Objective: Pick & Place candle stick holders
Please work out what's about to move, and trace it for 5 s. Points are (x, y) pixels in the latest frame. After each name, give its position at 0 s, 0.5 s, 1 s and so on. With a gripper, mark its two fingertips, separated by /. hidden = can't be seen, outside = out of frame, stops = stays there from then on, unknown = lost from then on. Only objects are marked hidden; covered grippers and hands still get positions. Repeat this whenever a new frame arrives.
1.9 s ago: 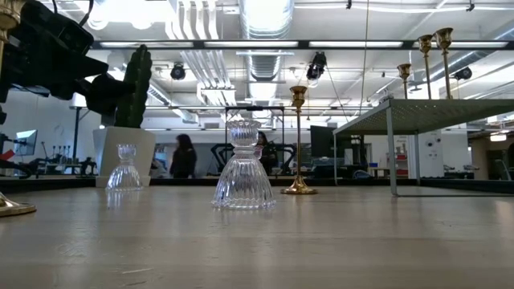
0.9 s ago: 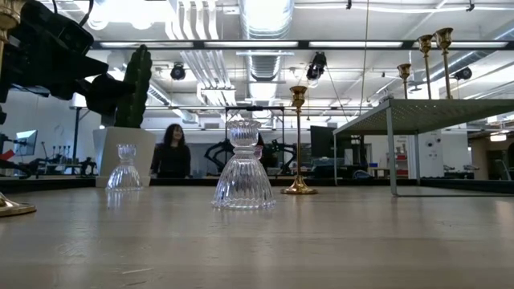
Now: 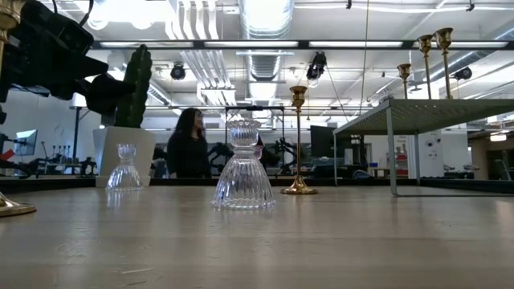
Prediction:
clear ribbed glass candle holder: (243, 165) (243, 165) (243, 165) (243, 165) (243, 165) (243, 165) (243, 165) (239, 165) (234, 165) stops
robot's right gripper: outside outside outside outside (352, 62)/(352, 63) (294, 112)/(296, 113) (248, 119)/(276, 125) (214, 149)/(261, 156) (209, 166)/(253, 168) (201, 160)/(247, 164) (204, 160)/(246, 165)

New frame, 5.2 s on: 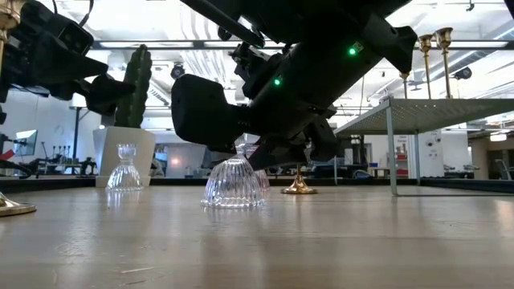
clear ribbed glass candle holder: (234, 165) (236, 159) (289, 111) (343, 63) (364, 57) (378, 62) (374, 53) (380, 71) (386, 75) (394, 79) (404, 84)
robot's right gripper: (208, 161)/(244, 166) (219, 156)/(235, 159) (262, 130)/(277, 132) (315, 57)/(327, 60) (359, 56)/(372, 58) (361, 63)/(374, 65) (357, 55)/(368, 57) (363, 74)/(375, 74) (372, 84)/(384, 85) (378, 83)/(390, 83) (390, 89)/(402, 89)

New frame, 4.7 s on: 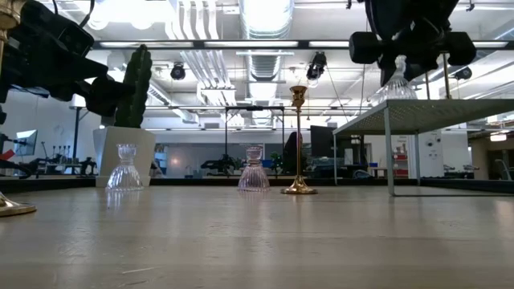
clear ribbed glass candle holder: (398, 81) (407, 87) (410, 88) (419, 87) (421, 87) (424, 86) (423, 86) (422, 86) stops
robot's right gripper: (383, 85)/(395, 85) (393, 90)/(404, 90) (396, 93)/(407, 92) (403, 92)/(415, 92) (407, 93)/(418, 92) (404, 96)/(426, 94) (395, 94)/(424, 92) (397, 93)/(422, 93) (401, 91)/(423, 89) (402, 91)/(425, 90) (393, 79)/(415, 79)

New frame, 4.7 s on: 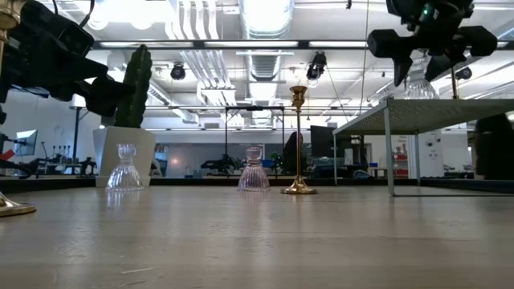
clear ribbed glass candle holder: (419, 85) (418, 85) (416, 84) (414, 83) (417, 79) (414, 81) (410, 84) (406, 88) stops
robot's right gripper: (397, 85)/(419, 84) (396, 80)/(415, 80) (401, 81)/(414, 81) (403, 80)/(417, 80) (406, 76)/(420, 76) (400, 81)/(413, 80) (394, 83)/(414, 82) (394, 77)/(424, 78) (393, 12)/(412, 24) outside outside

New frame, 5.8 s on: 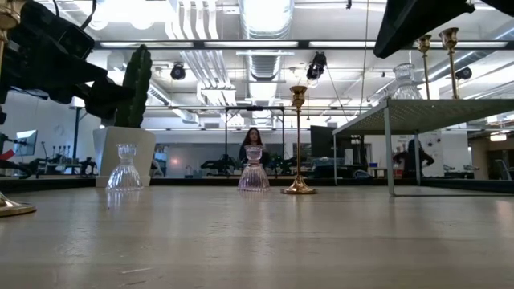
robot's right gripper: (379, 54)/(380, 54) (378, 54)/(379, 54) (410, 70)/(410, 70) (427, 44)/(427, 44) outside outside outside (382, 38)/(382, 38) (402, 43)/(402, 43) (397, 52)/(396, 58) (397, 54)/(398, 60)

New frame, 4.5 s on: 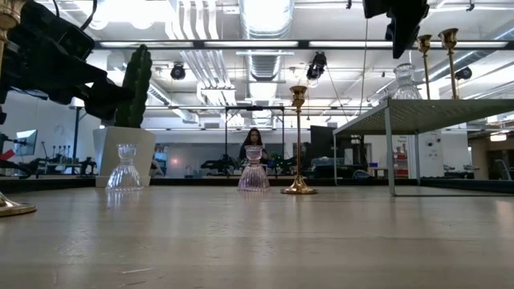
robot's right gripper: (397, 52)/(396, 58) (397, 54)/(398, 60) (396, 55)/(398, 60) (397, 57)/(401, 62) (404, 62)/(402, 65) (406, 61)/(402, 64) (407, 65)/(403, 68) (400, 50)/(398, 55) (402, 48)/(399, 54) (417, 63)/(414, 68) (415, 60)/(413, 63)

